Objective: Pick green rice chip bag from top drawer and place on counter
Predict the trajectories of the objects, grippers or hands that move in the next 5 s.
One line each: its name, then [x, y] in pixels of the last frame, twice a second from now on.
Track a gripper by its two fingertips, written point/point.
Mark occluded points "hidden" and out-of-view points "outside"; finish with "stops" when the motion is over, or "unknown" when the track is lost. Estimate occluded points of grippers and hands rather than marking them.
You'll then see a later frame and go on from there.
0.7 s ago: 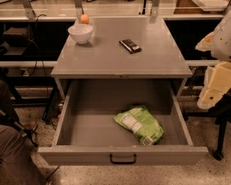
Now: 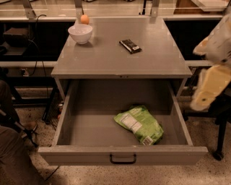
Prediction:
robot gripper with yellow fingers: [195, 108]/[195, 52] [164, 111]/[175, 63] [133, 114]/[156, 74] [133, 114]/[156, 76] [130, 117]/[152, 80] [122, 123]/[141, 90] [122, 125]/[141, 94] [129, 127]/[147, 98] [134, 130]/[150, 105] [139, 132]/[151, 113] [144, 131]/[148, 122]

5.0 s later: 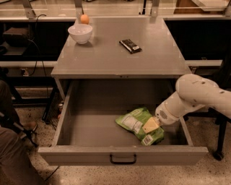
green rice chip bag: [141, 126] [141, 121] [144, 112] [149, 104] [157, 93] [166, 78] [176, 59] [172, 46] [165, 40] [159, 40] [154, 47]
robot gripper with yellow fingers: [144, 131]/[148, 122] [145, 124]/[148, 119] [150, 114]/[152, 111] [155, 107]/[157, 104] [164, 97]/[165, 94] [174, 84]/[175, 81] [183, 67]/[185, 65] [178, 54]/[180, 52] [170, 47]/[172, 45] [162, 44]/[165, 43] [155, 44]/[159, 45]

